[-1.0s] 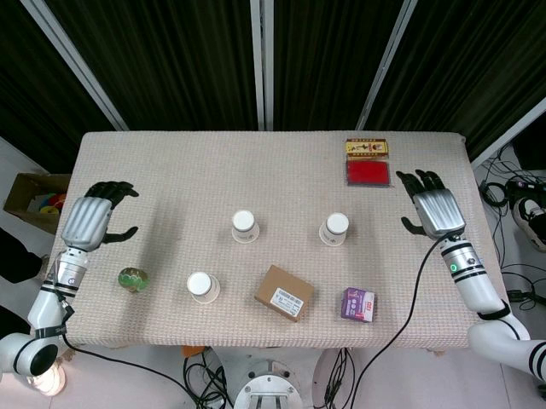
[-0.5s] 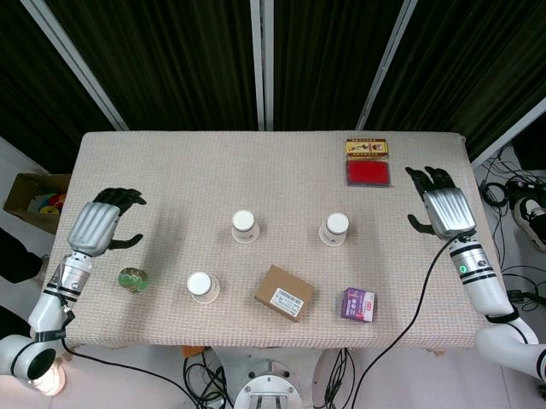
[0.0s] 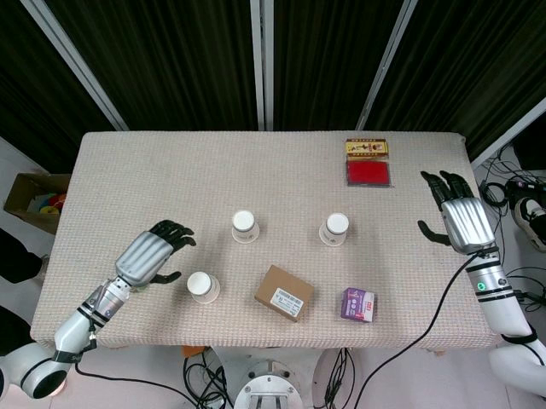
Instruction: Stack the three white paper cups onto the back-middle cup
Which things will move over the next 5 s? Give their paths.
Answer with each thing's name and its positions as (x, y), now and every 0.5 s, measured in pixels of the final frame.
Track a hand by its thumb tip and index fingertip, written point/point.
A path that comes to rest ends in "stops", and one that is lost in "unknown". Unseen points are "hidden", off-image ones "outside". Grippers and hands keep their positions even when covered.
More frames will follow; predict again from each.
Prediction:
white paper cup: (203, 287) (203, 287) (203, 287) (203, 287) (211, 243) (231, 216) (240, 216) (243, 221) stops
left robot hand: (181, 273)/(195, 245) (189, 292)/(210, 259) (193, 300)/(215, 269) (194, 296)/(211, 272) (201, 253)/(213, 227) (221, 225)/(234, 199) (232, 222)/(245, 198) (237, 226)/(251, 203) (223, 231)/(239, 193) (180, 248)/(193, 201) (160, 267)/(173, 220)
right robot hand: (419, 221)/(421, 172) (425, 228)/(429, 179) (425, 232)/(431, 183) (424, 234)/(430, 185) (445, 236)/(458, 187) (461, 238)/(479, 187) (468, 239)/(485, 189) (466, 241)/(484, 189) (425, 239)/(432, 188) (373, 234)/(366, 190) (347, 237)/(335, 203)

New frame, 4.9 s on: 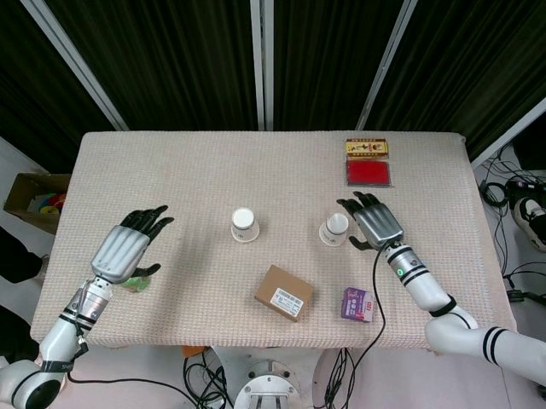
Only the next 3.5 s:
white paper cup: (334, 229) (334, 229) (290, 209) (252, 209) (243, 217) (244, 222) stops
left robot hand: (160, 266)/(173, 219) (159, 272)/(171, 225) (148, 273)/(158, 226) (140, 276)/(148, 227) (140, 277)/(146, 228) (136, 278)/(142, 230) (110, 271)/(113, 226) (84, 273)/(83, 229)
right robot hand: (350, 237)/(337, 201) (338, 235)/(328, 212) (298, 217)/(283, 192) (259, 214)/(242, 191) (249, 219)/(232, 196) (268, 226)/(243, 194) (354, 223)/(343, 179) (460, 255)/(475, 207)

